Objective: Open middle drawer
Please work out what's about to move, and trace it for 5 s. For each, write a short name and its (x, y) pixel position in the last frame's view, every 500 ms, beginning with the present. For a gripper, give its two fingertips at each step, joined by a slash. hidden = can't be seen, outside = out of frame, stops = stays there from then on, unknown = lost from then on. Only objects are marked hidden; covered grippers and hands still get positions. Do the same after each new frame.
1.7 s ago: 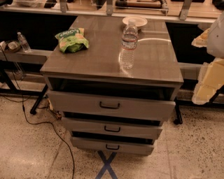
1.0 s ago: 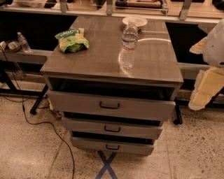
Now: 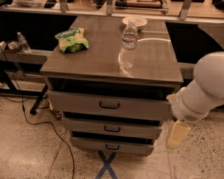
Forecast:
robot gripper: (170, 146)/(168, 98) (166, 158)/(164, 110) (159, 166)/(159, 121) (150, 172)/(154, 129) (141, 173)/(147, 134) (136, 167)/(142, 132) (132, 162)/(141, 129) (131, 156)/(141, 125) (129, 150)/(141, 121) (128, 149)/(139, 121) (131, 146)/(137, 129)

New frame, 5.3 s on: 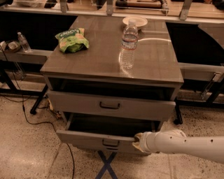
grey drawer with black handle: (110, 134) (110, 135) (110, 136) (110, 136) (110, 136) (110, 136) (110, 136) (110, 137) (110, 138) (109, 142) (109, 145)
robot gripper: (133, 144)/(135, 136) (133, 147)/(135, 138) (132, 149)/(135, 137) (131, 151)/(135, 135) (131, 153)/(136, 132) (133, 143)/(136, 130) (134, 132)/(135, 128) (134, 134)/(134, 131) (132, 142)/(133, 139) (135, 151)/(135, 148) (137, 157)/(137, 154)

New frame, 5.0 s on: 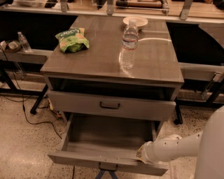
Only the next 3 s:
grey drawer with black handle: (109, 145) (109, 146) (108, 148) (108, 150) stops
robot gripper: (137, 157)/(137, 154) (137, 160)/(137, 157) (137, 165)/(137, 162) (137, 169)/(137, 166) (137, 170)/(137, 167) (145, 162)/(145, 159) (157, 156)/(158, 152)

